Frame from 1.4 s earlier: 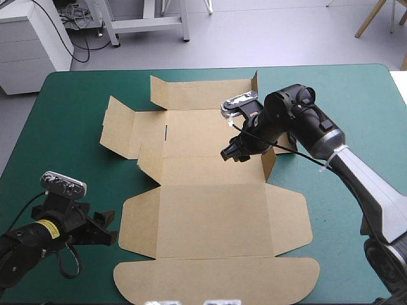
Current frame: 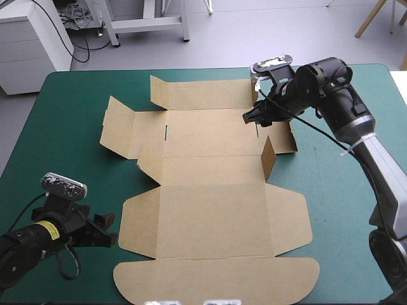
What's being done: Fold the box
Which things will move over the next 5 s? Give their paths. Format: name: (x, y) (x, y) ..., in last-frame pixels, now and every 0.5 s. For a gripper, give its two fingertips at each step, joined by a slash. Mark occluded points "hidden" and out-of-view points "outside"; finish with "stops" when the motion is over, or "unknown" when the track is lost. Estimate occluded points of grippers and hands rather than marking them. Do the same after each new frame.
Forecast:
brown cardboard box: (209, 187) (209, 187) (209, 187) (211, 188) (217, 189) (222, 190) (226, 193) stops
left gripper: (114, 215)/(118, 235) (114, 214)/(118, 234) (114, 213)/(118, 234) (114, 212)/(117, 233) (113, 213)/(117, 233) (112, 213)/(116, 233) (110, 212)/(114, 233) stops
right gripper: (263, 125)/(270, 125) (261, 137)/(275, 135) (260, 149)/(280, 145) (261, 156)/(281, 151) (266, 154)/(277, 151) (263, 148)/(267, 146) (246, 136)/(248, 134) (234, 133)/(239, 124) (227, 132)/(238, 113) (262, 135)/(263, 114) (309, 167)/(303, 140)

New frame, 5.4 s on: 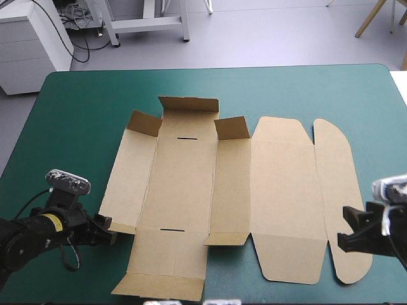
brown cardboard box: (227, 196) (227, 196) (227, 196) (227, 196) (228, 196) (226, 196) (217, 196) (208, 196) (204, 198) (211, 207) (216, 212)
left gripper: (111, 219)/(116, 234) (122, 177)/(121, 193) (111, 186)/(110, 196) (108, 194)/(107, 199) (126, 193)/(123, 197) (144, 178)/(143, 182) (152, 150)/(152, 154) (160, 122)/(160, 127) (169, 108)/(169, 112) (178, 120)/(178, 124) (181, 134)/(181, 138)
right gripper: (339, 239)/(344, 208) (342, 257)/(344, 225) (333, 250)/(334, 220) (327, 245)/(327, 215) (327, 246)/(327, 216) (326, 246)/(325, 217) (322, 241)/(321, 215) (317, 237)/(316, 213) (310, 227)/(309, 206) (297, 206)/(296, 190) (304, 160)/(306, 144)

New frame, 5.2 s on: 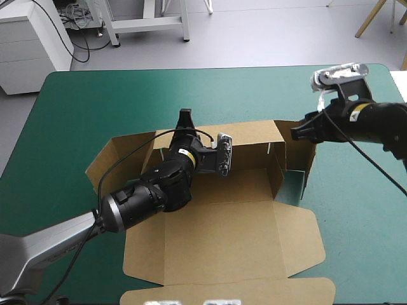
left gripper: (182, 137)/(182, 141) (183, 139)/(183, 142) (184, 140)/(184, 144) (184, 141)/(184, 145) (184, 141)/(184, 145) (184, 141)/(184, 145) (184, 141)/(184, 145) (184, 141)/(184, 145) (186, 141)/(186, 149) (197, 141)/(197, 167) (212, 144)/(212, 181)
right gripper: (303, 138)/(303, 121) (307, 104)/(304, 92) (296, 107)/(301, 104) (295, 116)/(301, 114) (296, 128)/(300, 128) (287, 168)/(287, 162) (270, 187)/(267, 170) (271, 183)/(265, 165) (274, 174)/(268, 162) (277, 164)/(272, 158) (277, 163)/(272, 158)

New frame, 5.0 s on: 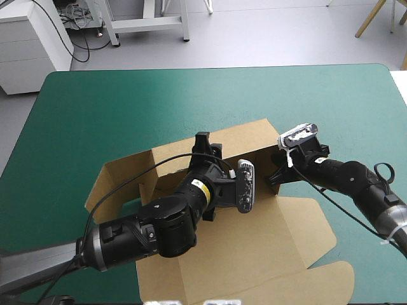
brown cardboard box: (222, 215) (222, 215) (224, 215) (229, 212) (234, 203) (238, 204) (241, 200) (240, 194) stops
left gripper: (216, 146)/(215, 185) (159, 112)/(173, 133) (88, 102)/(94, 121) (77, 144)/(76, 154) (80, 158)/(79, 165) stops
right gripper: (277, 163)/(272, 158) (277, 163)/(272, 158) (278, 162)/(273, 157) (285, 158)/(280, 153) (294, 147)/(289, 145) (297, 143)/(291, 143) (288, 131)/(278, 132) (291, 113)/(274, 114) (289, 107)/(278, 105) (276, 116)/(267, 115) (269, 130)/(263, 131)

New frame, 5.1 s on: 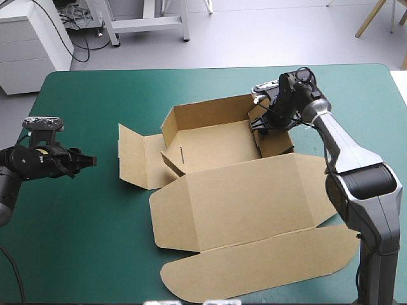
brown cardboard box: (240, 194) (244, 182) (248, 169) (251, 157) (248, 155) (247, 157) (251, 159) (255, 159) (250, 154) (244, 152) (237, 153)
left gripper: (82, 158)/(81, 165) (83, 157)/(82, 163) (83, 155)/(82, 162) (92, 153)/(91, 159) (121, 140)/(121, 144) (143, 123)/(143, 127) (164, 110)/(164, 114) (185, 100)/(185, 104) (196, 93)/(196, 97) (190, 94)/(179, 103) (181, 96)/(167, 105)
right gripper: (268, 133)/(262, 135) (283, 120)/(277, 121) (298, 107)/(292, 107) (311, 94)/(305, 94) (311, 89)/(306, 89) (307, 90)/(301, 90) (305, 90)/(299, 90) (305, 91)/(299, 91) (300, 92)/(295, 92) (296, 93)/(290, 93) (291, 94)/(286, 94)

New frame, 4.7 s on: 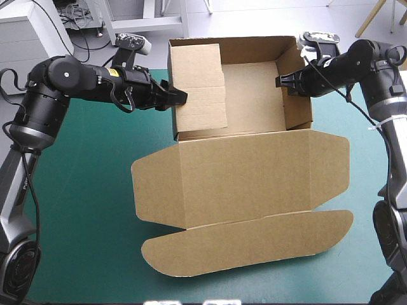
brown cardboard box: (243, 153) (234, 153) (225, 154) (217, 157) (218, 170) (219, 182) (219, 187) stops
left gripper: (186, 96)/(170, 107) (178, 96)/(166, 104) (169, 97)/(161, 100) (165, 99)/(159, 100) (170, 112)/(165, 113) (174, 127)/(169, 127) (177, 134)/(168, 133) (179, 124)/(162, 122) (141, 109)/(127, 130) (109, 161)/(85, 163) (82, 208)/(50, 193)
right gripper: (295, 93)/(289, 93) (290, 95)/(284, 95) (284, 96)/(278, 96) (280, 102)/(274, 102) (277, 117)/(272, 118) (274, 130)/(269, 131) (275, 135)/(265, 136) (279, 124)/(258, 127) (279, 107)/(267, 107) (280, 120)/(260, 121) (279, 132)/(256, 134)

